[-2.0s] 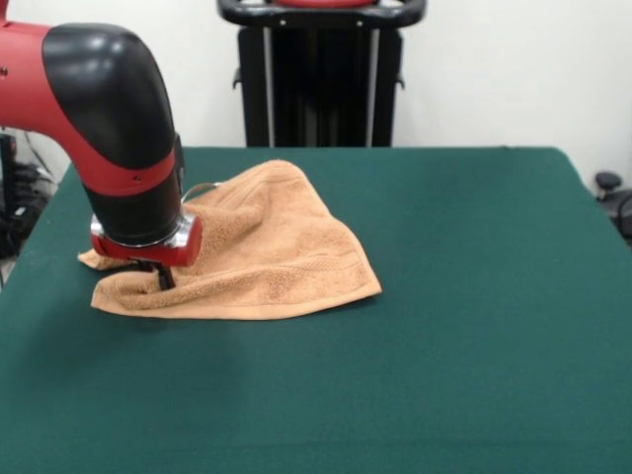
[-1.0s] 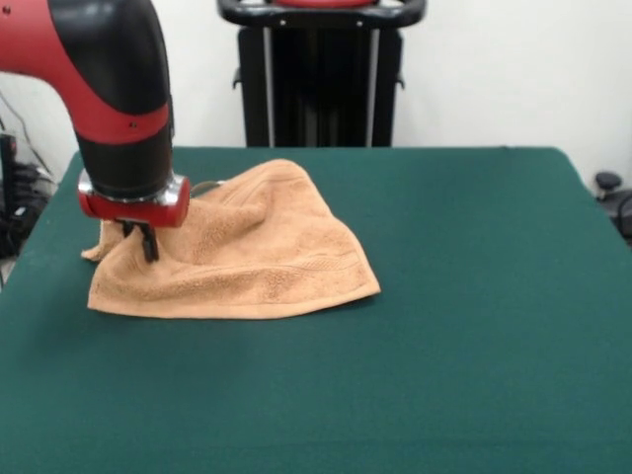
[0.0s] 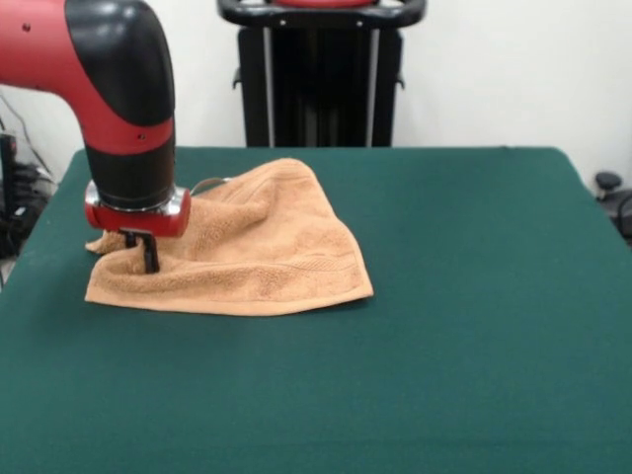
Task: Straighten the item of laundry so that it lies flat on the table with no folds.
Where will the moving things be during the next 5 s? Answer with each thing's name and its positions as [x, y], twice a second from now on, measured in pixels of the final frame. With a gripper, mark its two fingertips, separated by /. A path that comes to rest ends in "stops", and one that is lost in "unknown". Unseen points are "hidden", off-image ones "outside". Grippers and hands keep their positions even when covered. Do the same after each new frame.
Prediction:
orange towel: [236, 248] [236, 248] [238, 250] [239, 250] [241, 251] [243, 253] [242, 258] [242, 259] [244, 260] [244, 262] [246, 266]
gripper: [150, 269]/[150, 269] [149, 274]/[149, 274] [151, 279]/[151, 279] [152, 278]/[152, 278] [154, 279]/[154, 279] [165, 298]/[165, 298] [165, 320]/[165, 320] [166, 319]/[166, 319] [176, 323]/[176, 323] [184, 331]/[184, 331] [204, 340]/[204, 340]

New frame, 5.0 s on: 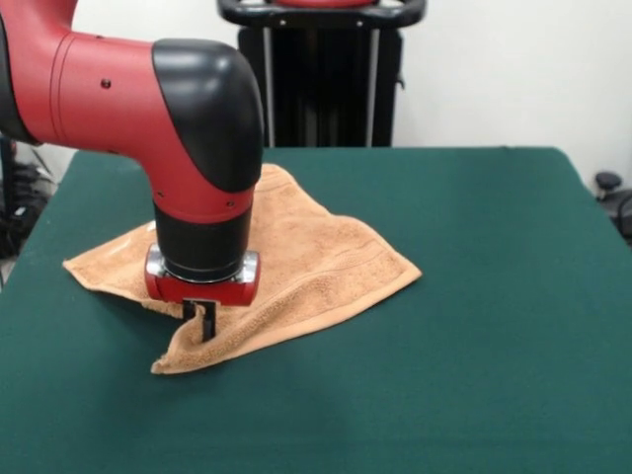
gripper: [204, 340]/[204, 340] [220, 342]/[220, 342] [221, 343]/[221, 343] [221, 342]/[221, 342] [221, 335]/[221, 335] [215, 311]/[215, 311] [215, 309]/[215, 309] [218, 308]/[218, 308] [217, 308]/[217, 308] [206, 302]/[206, 302] [178, 279]/[178, 279]

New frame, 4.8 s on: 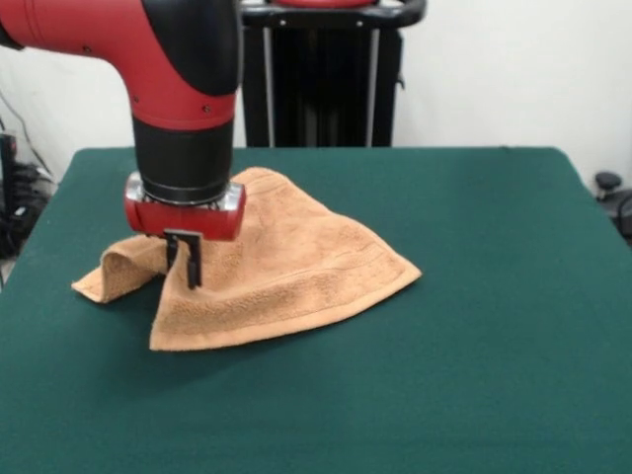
orange towel: [247, 264] [237, 266] [237, 267] [238, 274] [238, 277] [236, 281] stops
gripper: [189, 286]/[189, 286] [163, 275]/[163, 275] [165, 279]/[165, 279] [175, 313]/[175, 313] [196, 350]/[196, 350] [198, 356]/[198, 356] [199, 356]/[192, 355] [206, 358]/[166, 353] [206, 357]/[166, 352] [205, 341]/[165, 336] [196, 320]/[155, 315]

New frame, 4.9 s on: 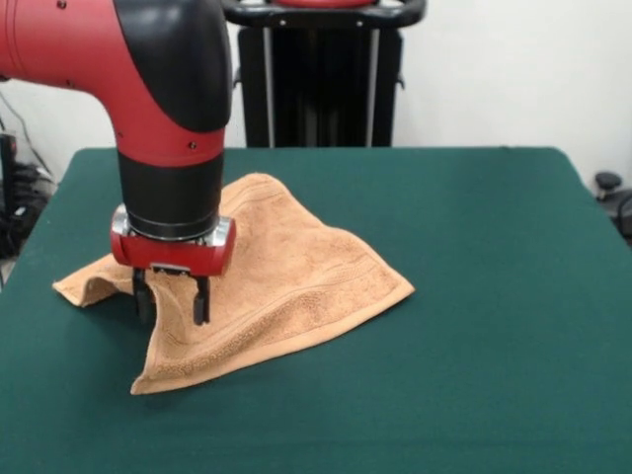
gripper: [198, 323]/[157, 317] [162, 310]/[120, 303] [140, 304]/[98, 297] [114, 285]/[71, 276] [96, 250]/[52, 240] [88, 241]/[43, 230] [89, 241]/[43, 230] [91, 232]/[46, 221] [116, 218]/[72, 208] [131, 208]/[90, 199] [135, 205]/[94, 196]

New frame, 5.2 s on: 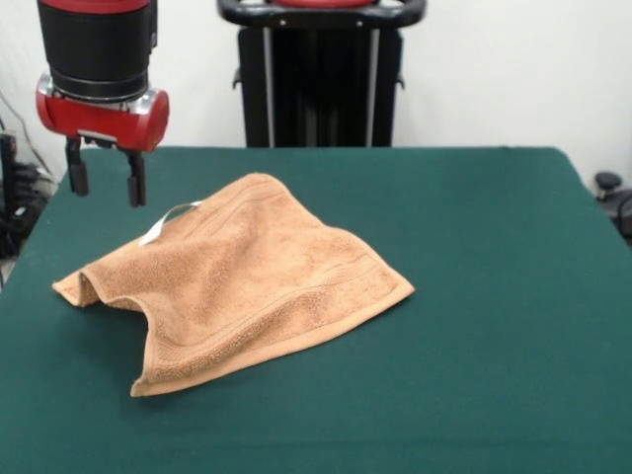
gripper: [133, 204]/[93, 195] [133, 204]/[92, 195] [134, 212]/[94, 204] [140, 226]/[101, 219] [145, 229]/[106, 222] [145, 229]/[105, 222] [146, 229]/[106, 222] [145, 229]/[106, 222] [146, 230]/[107, 222] [129, 227]/[91, 219] [108, 222]/[70, 213]

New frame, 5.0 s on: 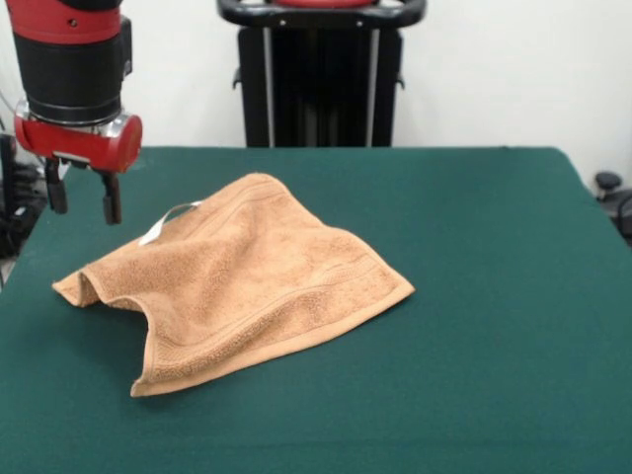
gripper: [109, 222]/[71, 213] [108, 221]/[70, 212] [109, 210]/[71, 201] [113, 203]/[75, 195] [116, 202]/[78, 194] [116, 202]/[79, 194] [109, 199]/[93, 196] [103, 199]/[103, 199] [106, 208]/[106, 208] [130, 235]/[130, 235] [156, 258]/[156, 258]

